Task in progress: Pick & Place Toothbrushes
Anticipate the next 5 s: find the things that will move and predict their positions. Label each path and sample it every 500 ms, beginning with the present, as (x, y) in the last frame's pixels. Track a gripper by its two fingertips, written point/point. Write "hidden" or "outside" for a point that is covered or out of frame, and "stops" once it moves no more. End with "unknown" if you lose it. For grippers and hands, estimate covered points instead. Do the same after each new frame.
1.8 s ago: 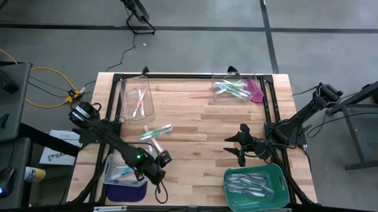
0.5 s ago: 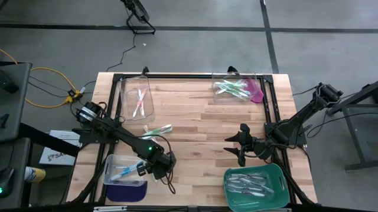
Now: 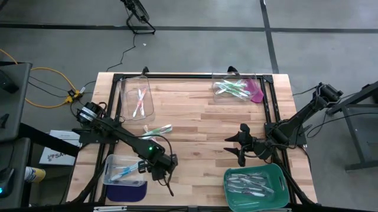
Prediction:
blue toothbrush: hidden hidden hidden hidden (155, 158) (157, 158) (161, 159) stops
robot's left gripper: (165, 169)/(159, 170) (167, 166)/(161, 166) (171, 168)/(164, 168) (165, 150)/(158, 152) (154, 141)/(150, 143) (151, 144)/(149, 145) (154, 144)/(152, 145) (159, 144)/(154, 148) (160, 148)/(154, 151) stops

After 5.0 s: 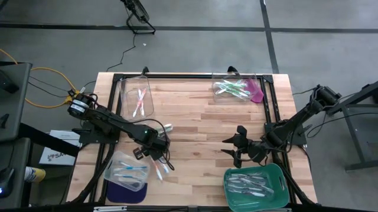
blue toothbrush: (161, 160) (160, 160) (159, 160) (159, 160) (159, 160) (158, 159) (154, 157) (145, 160) (136, 165) (132, 168) (132, 168)
robot's left gripper: (158, 149)/(152, 152) (158, 148)/(152, 152) (155, 149)/(149, 153) (154, 150)/(151, 152) (153, 150)/(150, 152) (149, 150)/(148, 150) (147, 146)/(147, 146) (140, 150)/(140, 150) (127, 160)/(127, 160) (121, 169)/(121, 169) (119, 174)/(119, 174)

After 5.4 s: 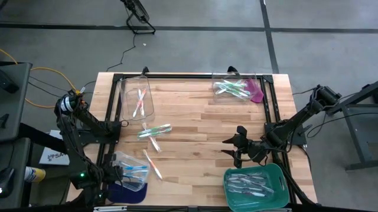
robot's left gripper: (119, 176)/(119, 176) (122, 169)/(121, 175) (128, 147)/(128, 152) (140, 137)/(139, 142) (146, 135)/(145, 140) (147, 136)/(146, 141) (148, 136)/(148, 140) (144, 135)/(144, 140) stops

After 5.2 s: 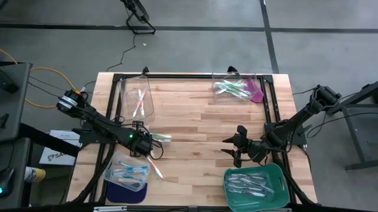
green toothbrush: (155, 138) (166, 134) (177, 130) (191, 130) (195, 135) (194, 136) (194, 135) (194, 133) (212, 119) (223, 105) (231, 91)
robot's left gripper: (142, 136)/(142, 137) (147, 134)/(147, 135) (161, 127)/(161, 128) (179, 123)/(179, 124) (186, 129)/(186, 130) (187, 129)/(187, 130) (187, 130)/(186, 130) (186, 128)/(186, 131) (178, 119)/(177, 126) (174, 119)/(173, 125) (174, 119)/(173, 125)
robot's right gripper: (221, 149)/(222, 142) (221, 149)/(222, 141) (218, 146)/(220, 138) (206, 145)/(208, 137) (199, 142)/(201, 134) (196, 141)/(198, 133) (192, 142)/(193, 135) (193, 136)/(193, 136) (200, 124)/(201, 124) (225, 93)/(226, 93) (233, 78)/(233, 78)

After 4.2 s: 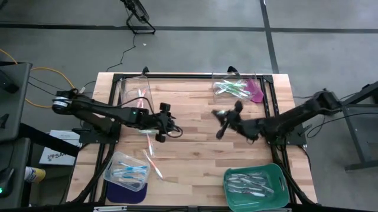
green toothbrush: (219, 114) (226, 99) (232, 88) (231, 88) stops
robot's left gripper: (175, 118)/(174, 125) (174, 119)/(173, 125) (174, 119)/(173, 125) (174, 119)/(173, 125) (174, 119)/(173, 125) (174, 119)/(173, 125) (174, 119)/(173, 125) (171, 118)/(170, 124) (162, 123)/(160, 129) (163, 128)/(161, 134) (162, 129)/(160, 134)
robot's right gripper: (210, 113)/(210, 113) (230, 84)/(231, 84) (234, 77)/(234, 77) (234, 77)/(235, 77) (233, 78)/(237, 79) (232, 78)/(237, 78) (232, 78)/(237, 78) (224, 82)/(228, 80) (225, 104)/(227, 100) (224, 114)/(226, 110) (221, 118)/(223, 113)

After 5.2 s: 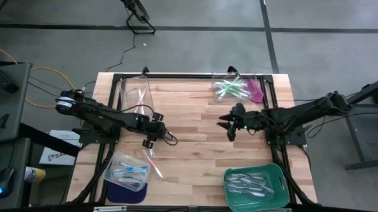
green toothbrush: hidden hidden hidden (170, 135) (180, 135) (185, 135) (185, 136) (185, 137) (184, 140) (183, 143) (188, 135)
orange toothbrush: (149, 141) (150, 140) (153, 138) (155, 137) stops
robot's left gripper: (162, 129)/(160, 135) (161, 129)/(160, 132) (164, 129)/(163, 130) (174, 137)/(173, 137) (185, 134)/(185, 134) (191, 130)/(190, 131) (187, 137)/(187, 137) (187, 139)/(187, 139) (185, 142)/(185, 143) (185, 144)/(185, 145) (187, 139)/(186, 143)
robot's right gripper: (217, 122)/(219, 117) (210, 132)/(211, 127) (205, 139)/(207, 134) (204, 140)/(206, 135) (205, 135)/(207, 130) (197, 140)/(199, 135) (193, 136)/(195, 129) (185, 138)/(187, 126) (185, 137)/(185, 130) (185, 138)/(185, 137) (185, 136)/(185, 136)

